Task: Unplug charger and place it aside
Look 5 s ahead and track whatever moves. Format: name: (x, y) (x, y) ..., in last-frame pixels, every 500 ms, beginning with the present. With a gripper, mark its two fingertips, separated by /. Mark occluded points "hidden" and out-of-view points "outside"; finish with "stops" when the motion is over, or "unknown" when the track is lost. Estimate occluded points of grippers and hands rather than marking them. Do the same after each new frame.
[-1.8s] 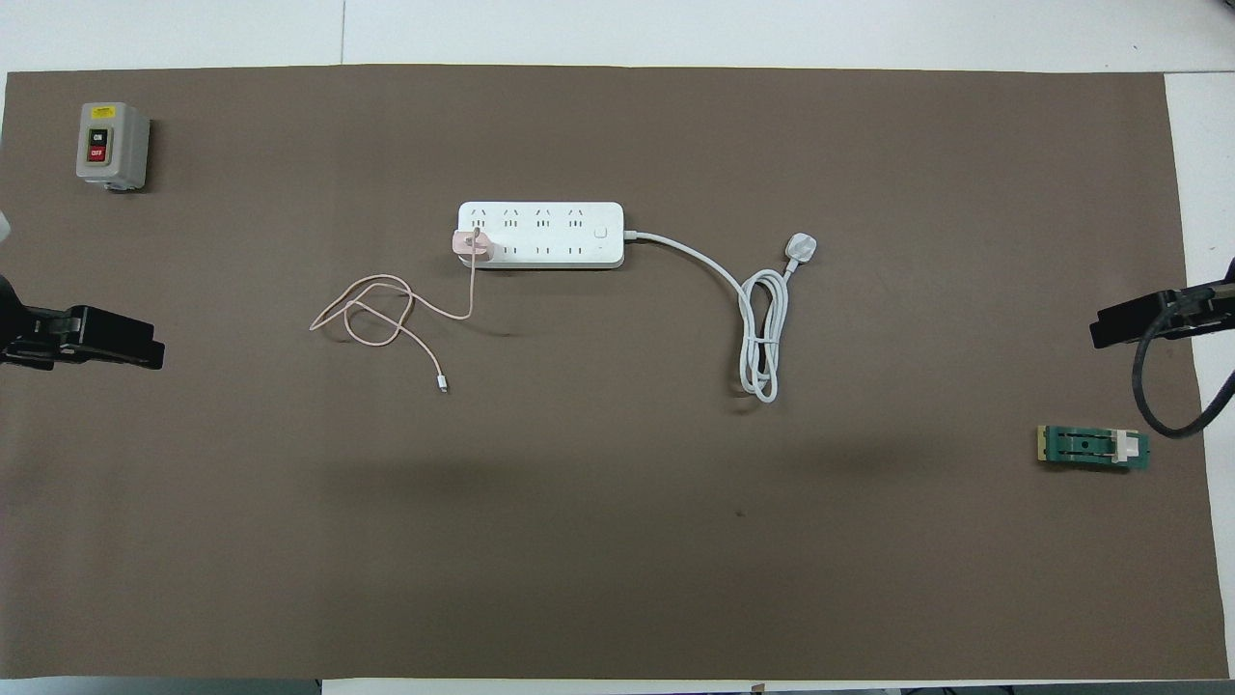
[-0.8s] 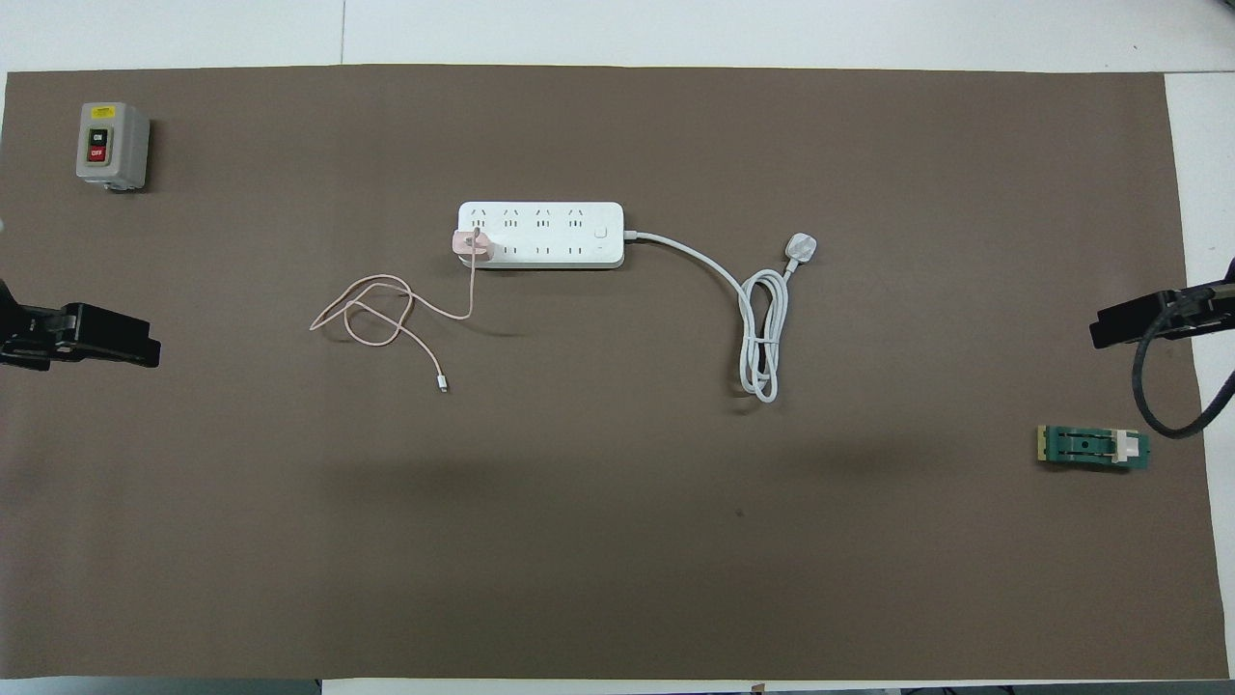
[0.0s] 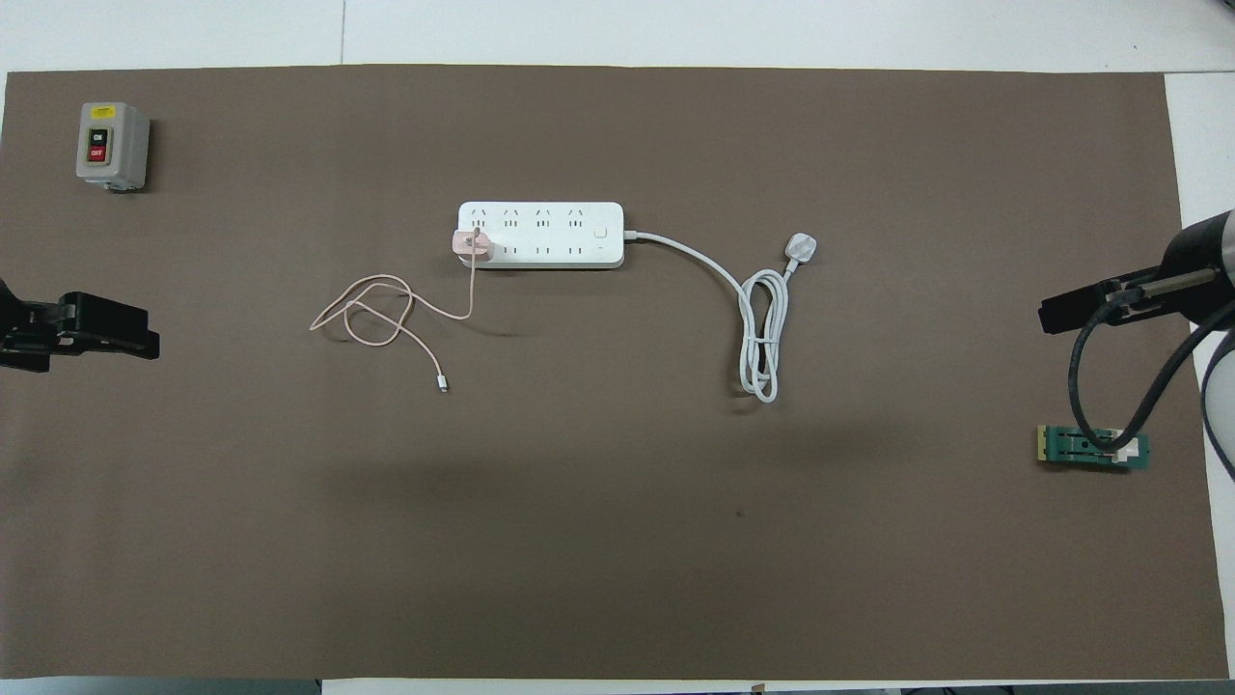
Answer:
robot's left gripper: (147, 346)/(42, 360) (149, 336)/(46, 366) (149, 316)/(53, 373) (164, 289)/(99, 378) (168, 305)/(77, 365) (132, 333)/(28, 340) (133, 337)/(30, 338) (147, 328)/(45, 351) (159, 272)/(101, 361) (310, 256)/(296, 343) (388, 196)/(384, 271)
robot's right gripper: (1151, 297)/(1050, 318) (1067, 284)/(974, 304) (995, 269)/(908, 285) (924, 259)/(841, 274) (815, 250)/(743, 279) (765, 243)/(715, 300) (761, 253)/(698, 285) (711, 267)/(648, 234) (628, 264)/(613, 187) (598, 236)/(609, 162) (607, 296)/(604, 227)

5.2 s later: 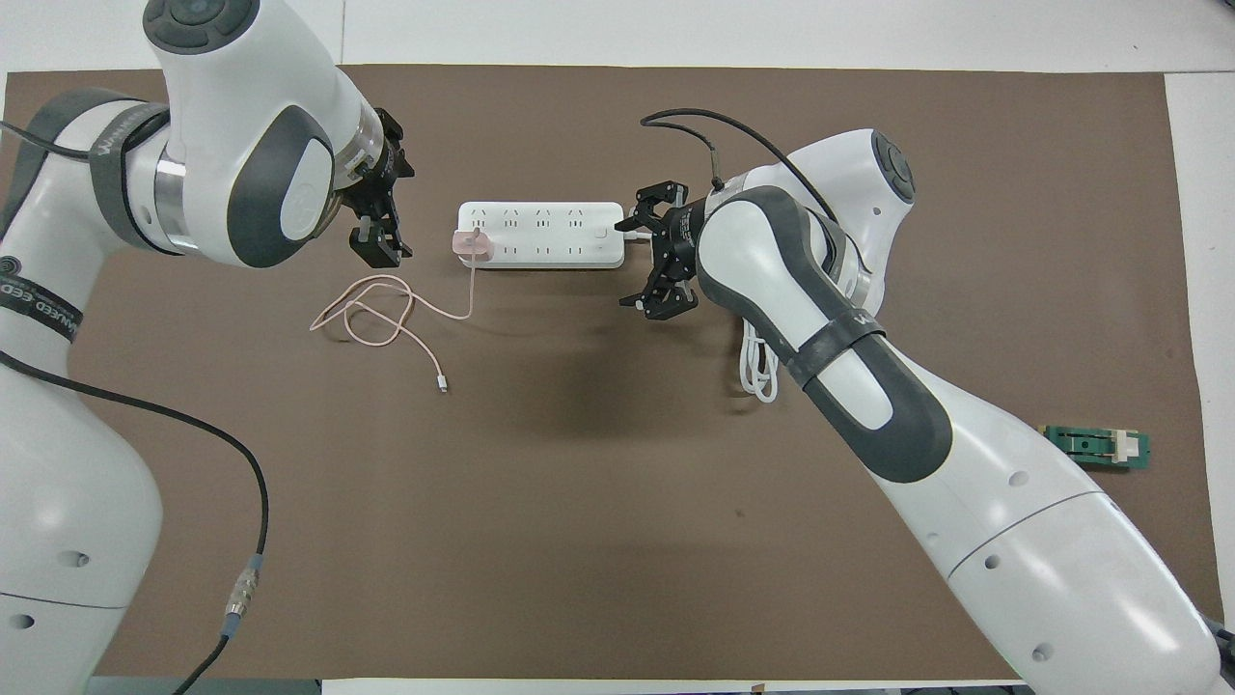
robot's left gripper: (401, 178)/(400, 252) (425, 167)/(425, 241) (452, 190)/(453, 260) (460, 212)/(462, 279) (467, 215)/(469, 282) (467, 223)/(469, 285) (474, 235)/(474, 266) (474, 236)/(474, 259) (474, 236)/(474, 259) (471, 235)/(471, 257) (460, 230)/(457, 254)
robot's right gripper: (626, 298)/(621, 230) (602, 312)/(591, 249) (600, 292)/(587, 228) (606, 277)/(594, 213) (602, 263)/(592, 199) (592, 264)/(582, 200) stops

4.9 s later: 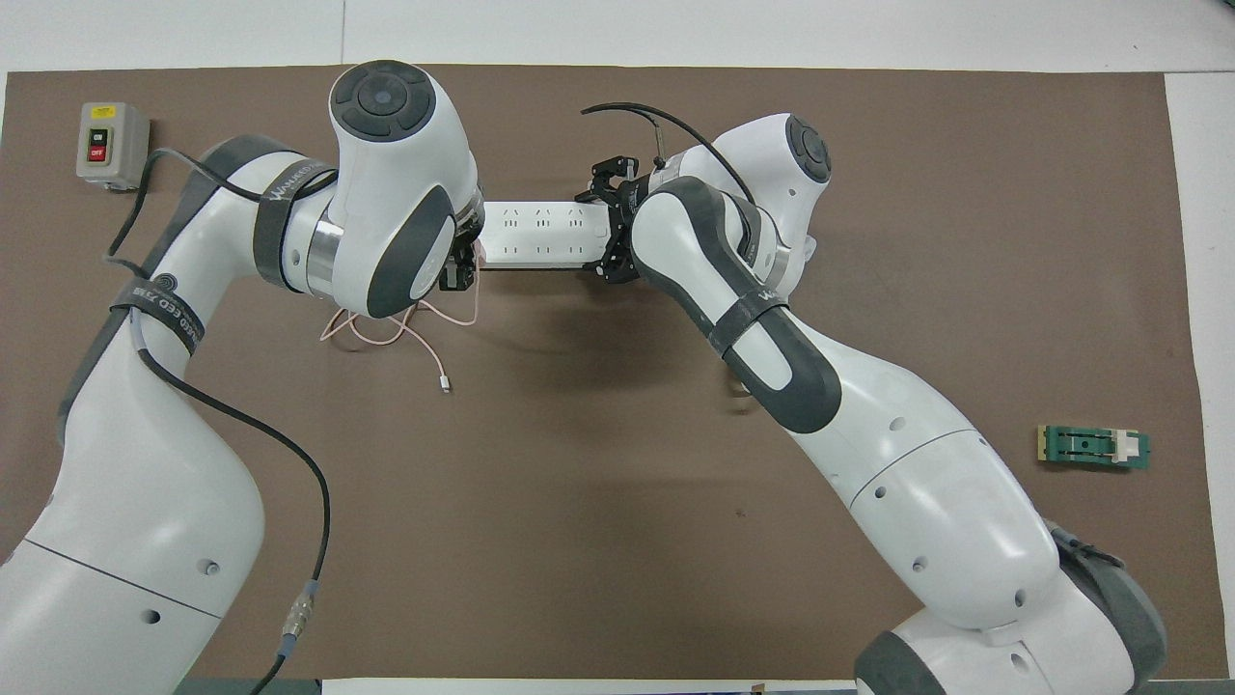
pink charger with cable: (465, 241) (435, 229) (385, 230) (264, 289) (216, 335) (219, 364) (222, 375) stops
robot's left gripper: (462, 236)/(461, 259) (420, 214)/(411, 238) (351, 243)/(329, 261) (240, 307)/(212, 316) (220, 346)/(194, 352) (229, 347)/(160, 363) (171, 329)/(89, 345) (69, 357)/outside (55, 362)/outside (45, 358)/outside (92, 344)/outside
robot's right gripper: (589, 263)/(582, 203) (589, 263)/(582, 203) (595, 261)/(583, 196) (622, 231)/(597, 164) (752, 235)/(686, 205) (904, 232)/(829, 221) (983, 259)/(899, 254) (1057, 266)/(961, 260) (1091, 288)/(990, 282) (1117, 293)/(1013, 290) (1156, 298)/(1048, 294)

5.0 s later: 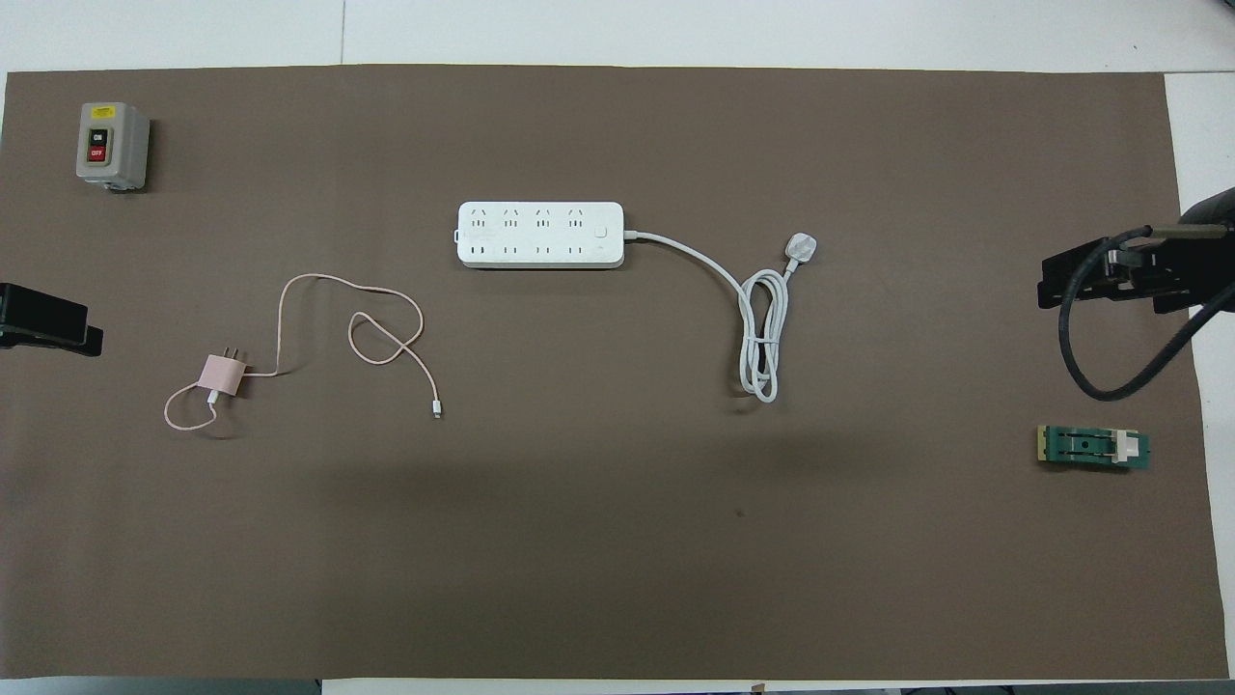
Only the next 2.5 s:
robot's left gripper: (93, 344)/outside (117, 349)/(8, 353) (117, 331)/(9, 330) stops
robot's right gripper: (1156, 298)/(1048, 294) (1159, 287)/(1050, 283) (1186, 290)/(1079, 280) stops

